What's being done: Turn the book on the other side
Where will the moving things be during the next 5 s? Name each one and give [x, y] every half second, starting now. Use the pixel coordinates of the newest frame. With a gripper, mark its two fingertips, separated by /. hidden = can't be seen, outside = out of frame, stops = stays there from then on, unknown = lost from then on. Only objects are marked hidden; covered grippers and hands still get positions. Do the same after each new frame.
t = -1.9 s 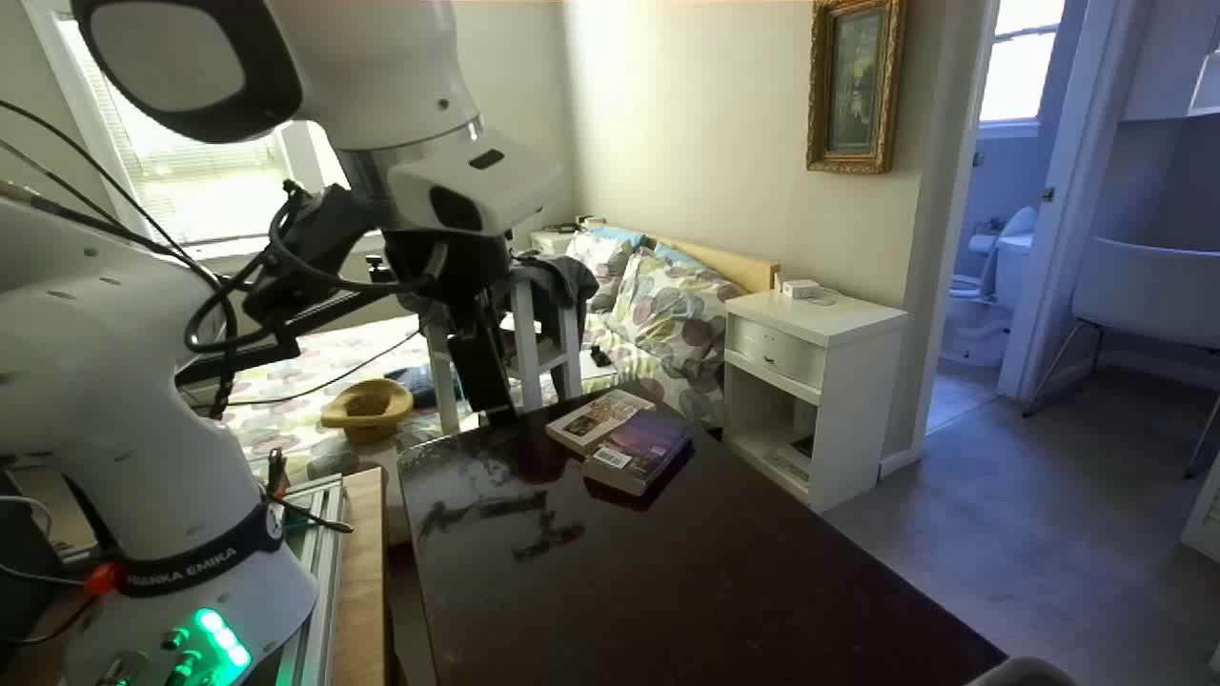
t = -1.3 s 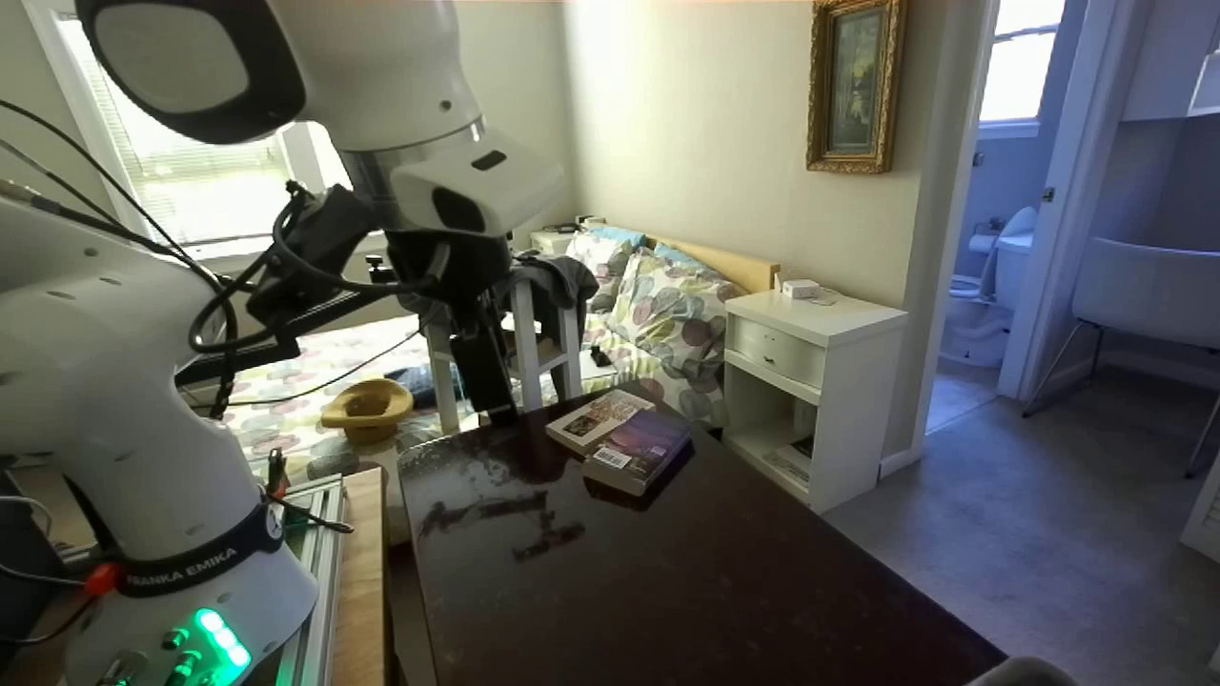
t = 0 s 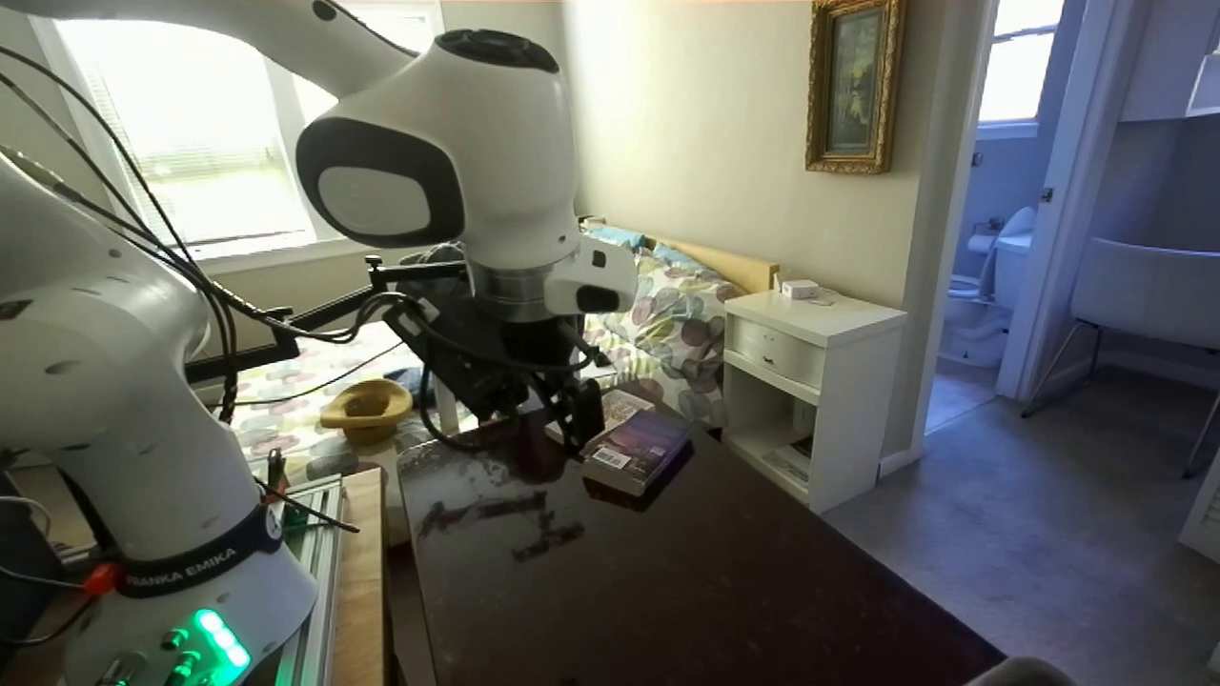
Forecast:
gripper: [575, 453]/[524, 407] [576, 456]/[518, 416] [619, 473]/[562, 440] [630, 486]/[577, 452] [640, 483]/[586, 450] [659, 487]/[608, 459] [669, 492]/[619, 464] [659, 489]/[611, 458] [650, 487]/[604, 454] [643, 473]/[600, 441] [635, 463]/[612, 444]

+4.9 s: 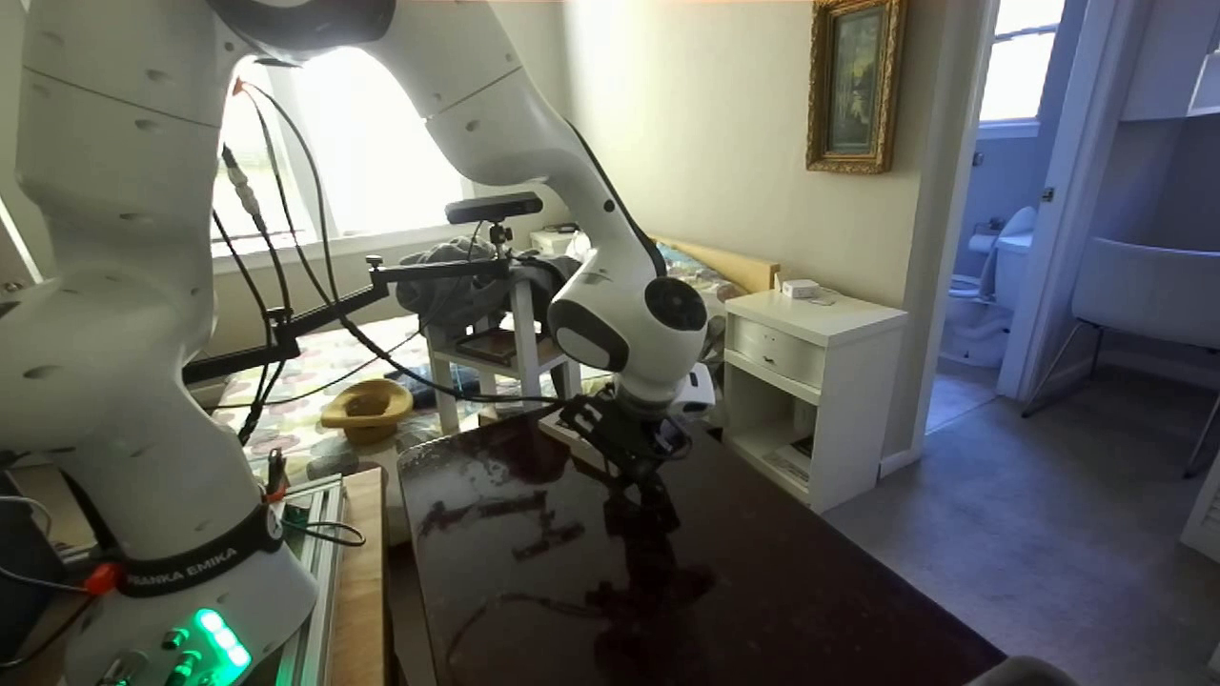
purple paperback book: [629, 444] [628, 439] [637, 437] [656, 452] [676, 490] [691, 522] [687, 509] [688, 503] [680, 498] [664, 501] [645, 504]
gripper: [636, 465]/[610, 444] [633, 455]/[620, 444] [639, 448]/[628, 438] [654, 446]/[642, 437] [663, 466]/[650, 459] [685, 520]/[672, 513] [681, 482]/[668, 476] [681, 468]/[667, 464] [684, 447]/[671, 446] [649, 445]/[637, 447] [630, 464]/[618, 466]

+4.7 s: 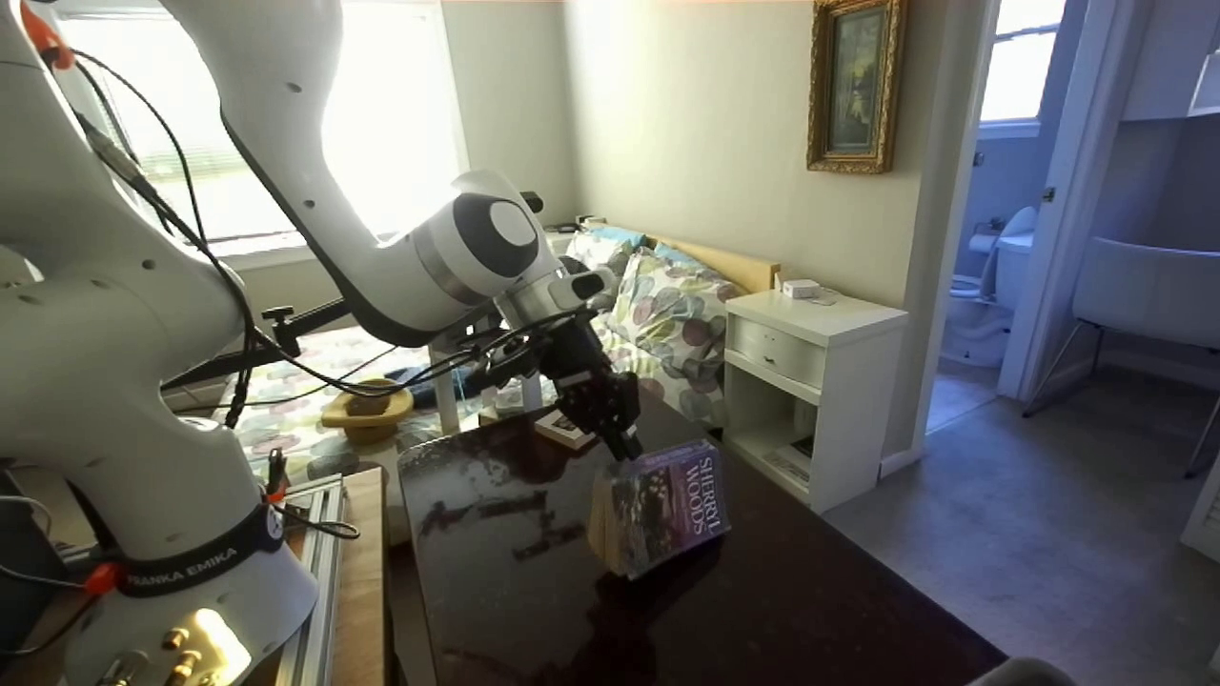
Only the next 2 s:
purple paperback book: [658, 507] [634, 502] [610, 497] stops
gripper: [639, 453]/[627, 455] [623, 473]/[611, 475] [630, 460]/[599, 458] [629, 473]/[591, 451] [607, 490]/[572, 459]

